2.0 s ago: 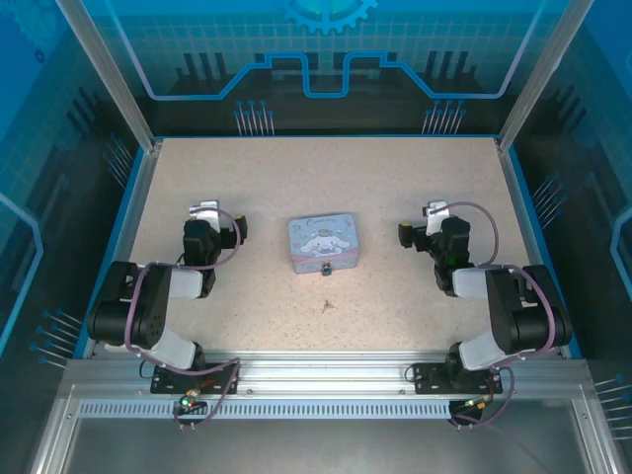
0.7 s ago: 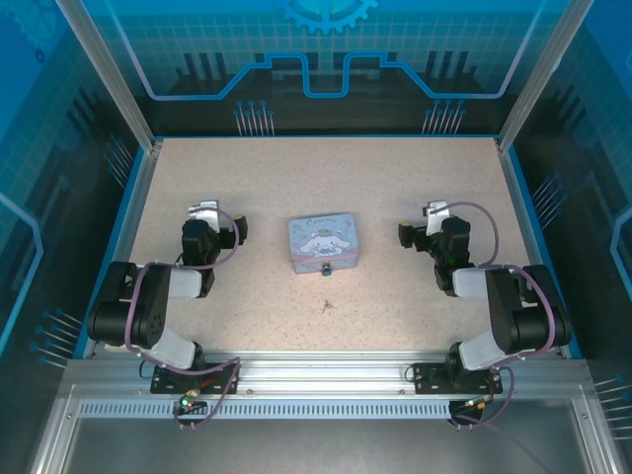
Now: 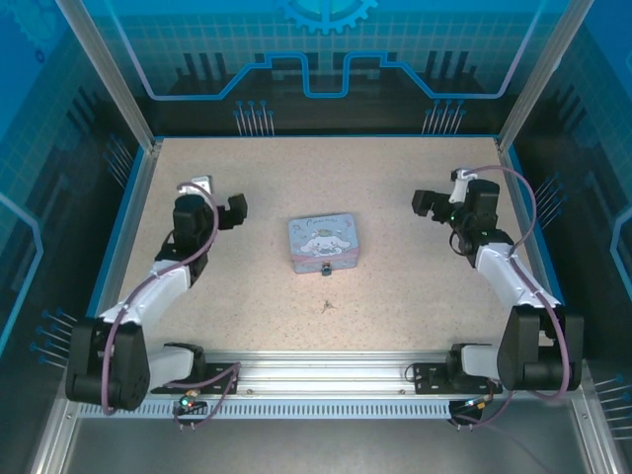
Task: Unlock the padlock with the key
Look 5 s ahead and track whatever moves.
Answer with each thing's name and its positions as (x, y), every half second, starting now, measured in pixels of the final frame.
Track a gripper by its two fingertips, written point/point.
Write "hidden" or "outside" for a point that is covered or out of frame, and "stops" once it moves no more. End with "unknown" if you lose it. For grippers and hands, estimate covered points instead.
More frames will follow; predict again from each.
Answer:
robot's left gripper: (203, 202)/(237, 197) (253, 244)/(280, 231) (282, 244)/(306, 228) (291, 225)/(314, 208) (283, 225)/(306, 210) (246, 231)/(273, 216) (239, 242)/(265, 225) stops
robot's right gripper: (419, 195)/(450, 199) (365, 249)/(393, 252) (337, 259)/(365, 266) (325, 242)/(354, 251) (339, 239)/(369, 246) (333, 274)/(366, 274) (317, 303)/(341, 293) (327, 311)/(345, 298) (326, 312)/(339, 302) stops

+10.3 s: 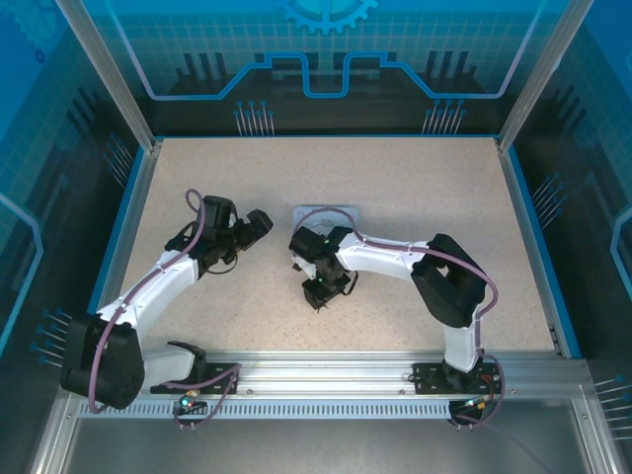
robot's left gripper: (242, 245)/(266, 225) (242, 245)/(266, 225) (236, 243)/(260, 222) (227, 226)/(249, 202) (225, 225)/(247, 201) (225, 226)/(246, 201) (224, 226)/(246, 201) (223, 232)/(244, 208) (213, 242)/(233, 216) stops
robot's right gripper: (317, 304)/(326, 297) (315, 304)/(324, 297) (308, 293)/(327, 282) (306, 309)/(331, 301) (299, 314)/(326, 309) (293, 317)/(320, 313) (279, 310)/(306, 305) (289, 298)/(311, 287) (307, 307)/(321, 289) stops

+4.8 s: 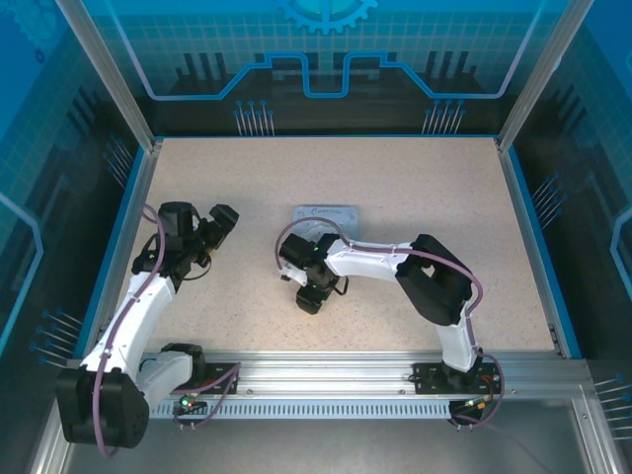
robot's left gripper: (214, 244)/(233, 217) (215, 244)/(233, 217) (215, 242)/(233, 214) (218, 243)/(236, 216) (231, 248)/(246, 220) (249, 251)/(266, 225) (236, 247)/(252, 219) (232, 247)/(247, 219) (232, 246)/(247, 219) (238, 247)/(254, 220) (286, 245)/(302, 223)
robot's right gripper: (311, 306)/(321, 290) (311, 305)/(320, 290) (310, 304)/(319, 290) (309, 300)/(312, 294) (317, 302)/(318, 301) (325, 309)/(333, 303) (307, 310)/(317, 300) (306, 317)/(315, 307) (312, 307)/(313, 306) (321, 294)/(321, 294) (341, 254)/(342, 254)

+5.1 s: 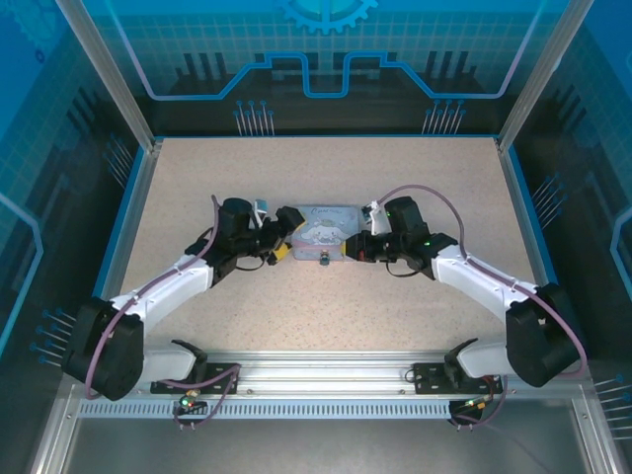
small keys on a ring: (342, 255) (346, 216) (346, 205) (345, 201) (346, 203) (348, 204) (347, 207) stops
robot's left gripper: (291, 245)/(305, 222) (314, 226)/(317, 206) (333, 221)/(333, 204) (343, 209)/(342, 196) (344, 204)/(343, 198) (344, 202)/(344, 202) (344, 198)/(344, 198) (344, 208)/(344, 208) (342, 214)/(342, 214) (343, 209)/(343, 209) (343, 206)/(343, 206)
robot's right gripper: (343, 249)/(343, 249) (349, 210)/(350, 210) (350, 196)/(350, 196) (351, 196)/(351, 197) (351, 198)/(351, 199) (353, 199)/(354, 200) (385, 194)/(394, 210) (367, 191)/(373, 199) (349, 194)/(354, 199) (349, 204)/(352, 208) (348, 202)/(350, 205)

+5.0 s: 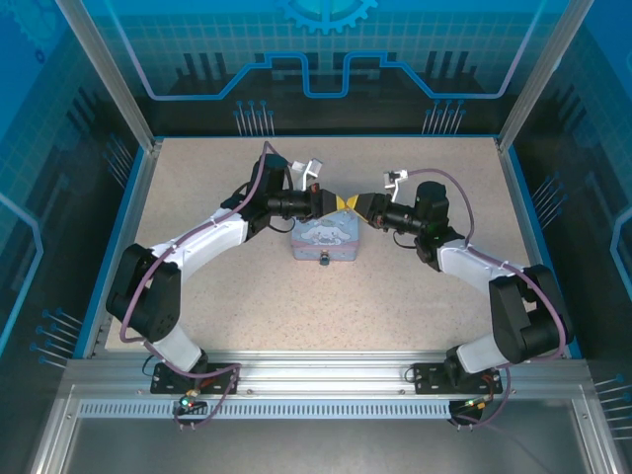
small keys on a ring: (348, 210) (346, 208) (345, 208) (347, 211) (345, 213) (338, 213) stops
robot's left gripper: (343, 206)/(343, 206) (342, 203)/(342, 203) (339, 204)/(344, 201) (324, 198)/(337, 187) (322, 213)/(331, 193) (323, 218)/(330, 197) (332, 221)/(337, 206) (335, 218)/(339, 207) (337, 216)/(340, 209) (339, 213)/(339, 212) (338, 210)/(338, 209)
robot's right gripper: (348, 202)/(350, 205) (347, 205)/(348, 206) (347, 205)/(347, 205) (351, 210)/(351, 210) (347, 213)/(348, 213) (346, 215)/(346, 215) (340, 216)/(341, 216) (342, 214)/(343, 214) (342, 216)/(342, 215) (341, 217)/(342, 217) (349, 210)/(380, 199)

